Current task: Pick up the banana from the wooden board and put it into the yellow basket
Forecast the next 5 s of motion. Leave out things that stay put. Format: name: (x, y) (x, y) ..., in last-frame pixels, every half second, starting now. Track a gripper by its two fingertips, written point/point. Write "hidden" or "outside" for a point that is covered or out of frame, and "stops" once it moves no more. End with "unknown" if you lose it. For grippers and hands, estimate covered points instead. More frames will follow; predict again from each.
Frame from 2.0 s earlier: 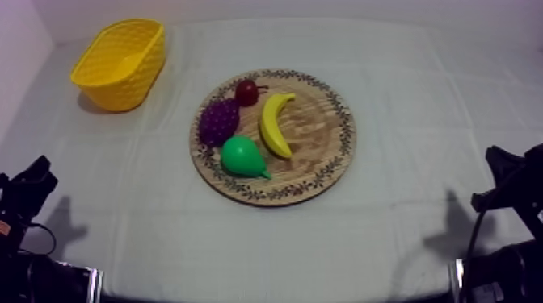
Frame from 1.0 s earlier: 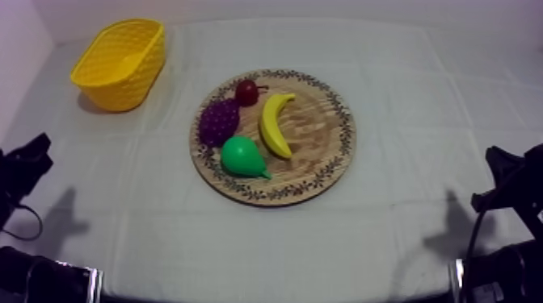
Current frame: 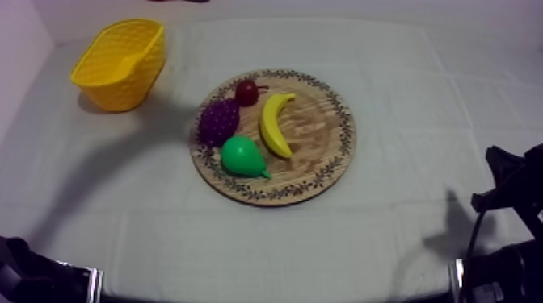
robot's left gripper: (203, 3)/(203, 3) (244, 68)/(244, 68) (261, 92)/(261, 92) (264, 101)/(264, 101) (232, 94)/(261, 104) (226, 92)/(274, 107) (240, 101)/(285, 115) (252, 109)/(294, 122) (259, 116)/(296, 128) (261, 121)/(286, 127) (264, 123)/(282, 127)

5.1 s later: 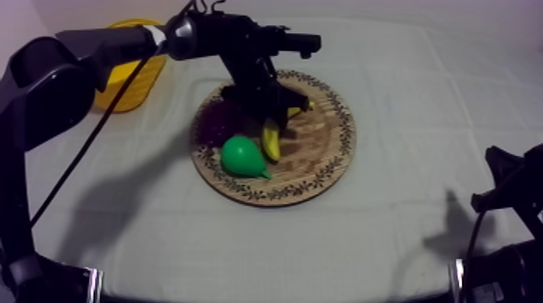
yellow banana: (277, 126) (277, 94) (199, 25) (115, 13) (107, 23) (114, 42) (117, 51) (121, 60) (123, 66) stops
robot's left gripper: (264, 123)/(282, 127) (265, 101)/(284, 104) (192, 27)/(212, 25) (97, 22)/(114, 16) (99, 33)/(116, 29) (108, 52)/(124, 48) (112, 62)/(127, 58) (115, 72)/(132, 68) (115, 68)/(133, 64) (116, 47)/(124, 45) (103, 38)/(105, 37)

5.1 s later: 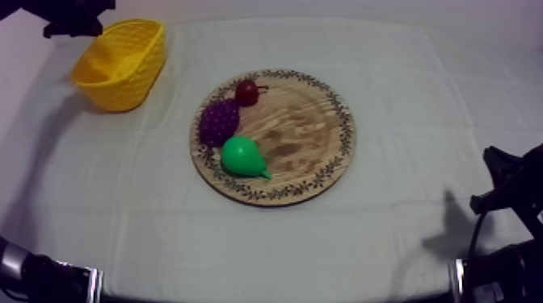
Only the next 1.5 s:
robot's left gripper: (99, 34)/(100, 34) (63, 5)/(63, 5) (26, 52)/(26, 52) (44, 139)/(44, 139)

